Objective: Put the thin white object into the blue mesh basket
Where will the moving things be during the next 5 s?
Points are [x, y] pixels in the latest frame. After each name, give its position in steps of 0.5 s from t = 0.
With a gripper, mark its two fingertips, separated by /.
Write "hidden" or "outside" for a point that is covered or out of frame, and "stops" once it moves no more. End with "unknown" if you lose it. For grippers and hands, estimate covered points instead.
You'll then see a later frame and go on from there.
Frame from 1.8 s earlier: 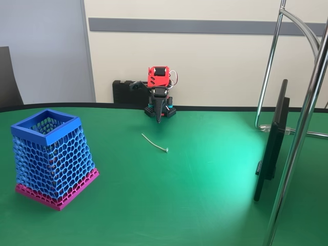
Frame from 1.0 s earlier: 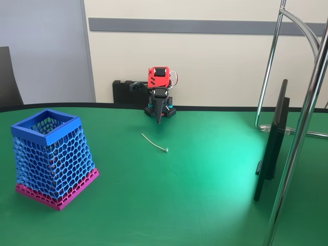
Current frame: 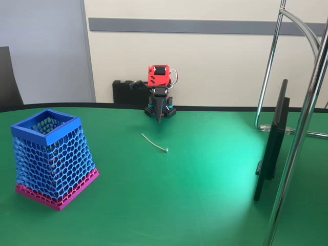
gripper: [159, 124]/[159, 124] [161, 121]/[161, 121] [162, 122]/[162, 122] [161, 129]/[160, 130] [159, 138]/[157, 140] [162, 143]/[160, 145] [163, 147]/[160, 149] [165, 148]/[162, 151] [165, 150]/[163, 153] [166, 150]/[165, 152] [165, 150]/[165, 150]

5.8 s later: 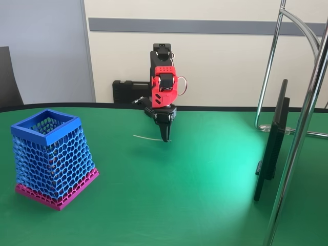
thin white wick with metal tab: [152, 139] [142, 126] [113, 97] [87, 79] [70, 74] [67, 83] [62, 88] [54, 98] hidden hidden hidden
gripper: [167, 142]/[166, 143] [158, 129]/[157, 129] [126, 99]/[125, 99] [94, 66]/[93, 65] [76, 71]/[74, 69] [74, 75]/[73, 74] [71, 79]/[70, 78] [58, 94]/[57, 92] [47, 107]/[37, 96] [50, 89]/[39, 77] [97, 89]/[88, 80]

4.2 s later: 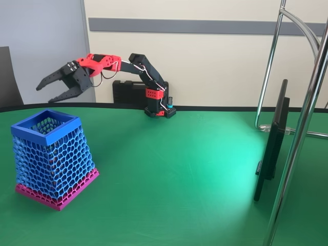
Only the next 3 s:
gripper: [45, 102]/[34, 90] [67, 88]/[55, 77] [116, 89]/[109, 82] [146, 98]/[144, 95] [155, 106]/[155, 106] [156, 118]/[156, 118] [156, 124]/[156, 124]

